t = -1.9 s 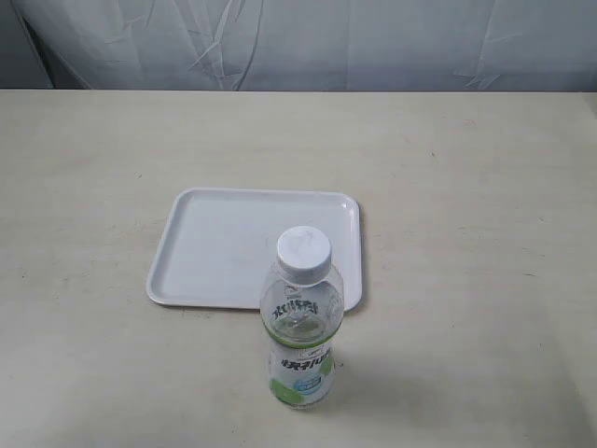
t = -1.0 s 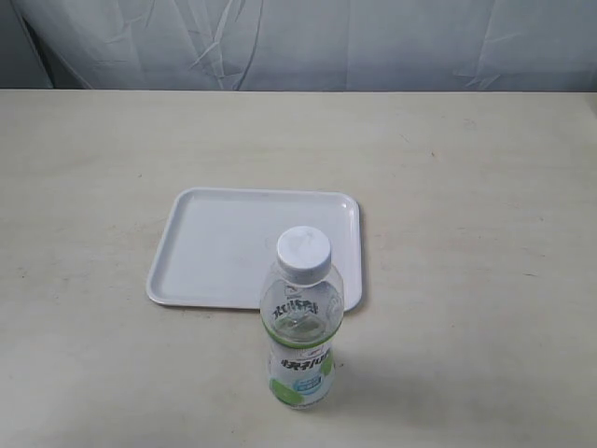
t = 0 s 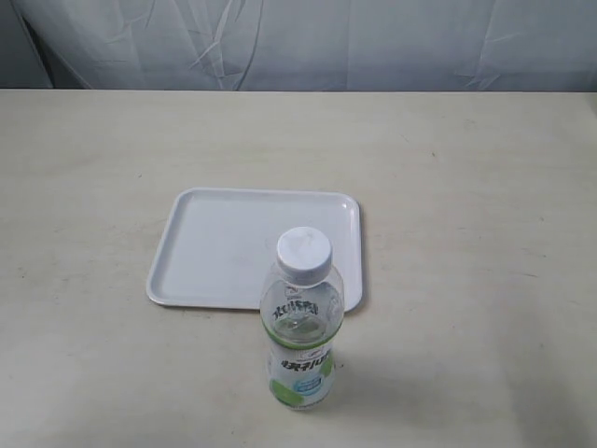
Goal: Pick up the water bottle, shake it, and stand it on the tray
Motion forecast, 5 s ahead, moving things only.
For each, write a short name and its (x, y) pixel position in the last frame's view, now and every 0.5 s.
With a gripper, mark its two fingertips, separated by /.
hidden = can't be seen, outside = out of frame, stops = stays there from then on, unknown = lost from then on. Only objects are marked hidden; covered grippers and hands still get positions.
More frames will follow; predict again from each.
clear water bottle with white cap: (302, 318) (302, 318) (302, 318) (302, 318) (302, 318) (302, 318) (301, 317) (288, 313) (277, 217) (268, 91) (254, 49)
robot's right gripper: outside outside (485, 190)/(485, 190) (350, 293)/(427, 214) (339, 309)/(416, 244) (274, 366)/(349, 269) (247, 351)/(318, 266) (228, 346)/(284, 283) (225, 305)/(283, 254) (251, 118)/(317, 82) (209, 67)/(280, 31)

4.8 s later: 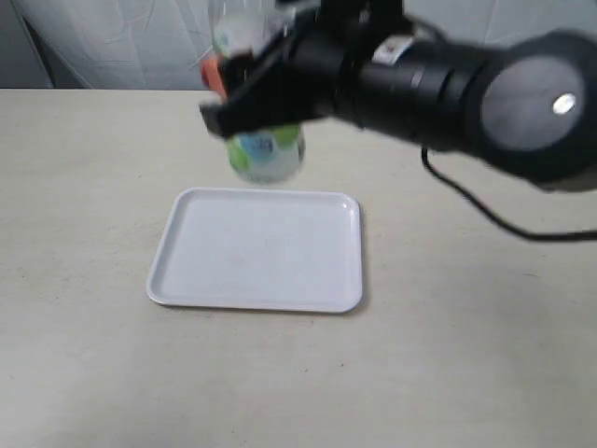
clear water bottle with white cap: (257, 58) (249, 35) (247, 62) (263, 105) (290, 102) (303, 92) (284, 113) (271, 139) (264, 164) (261, 179) (264, 180)
robot's right gripper: (207, 66)/(278, 28) (202, 153)/(263, 114) (214, 138)/(274, 98) (185, 145)/(249, 103) (238, 118)/(302, 89) (277, 86)/(341, 60) (250, 126)/(308, 103) (223, 190)/(271, 163) (221, 189)/(269, 162) (222, 176)/(274, 150) (226, 186)/(278, 160)

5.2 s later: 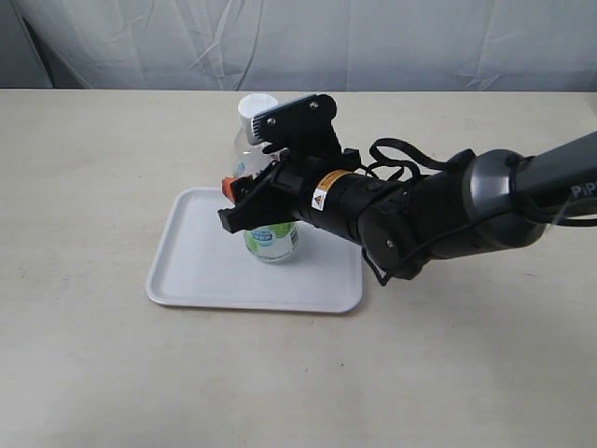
robot's right gripper: (227, 188)/(278, 161) (213, 186)/(286, 144) (205, 114)/(289, 62) (249, 75)/(308, 37) (312, 89)/(314, 87) outside outside outside outside outside outside

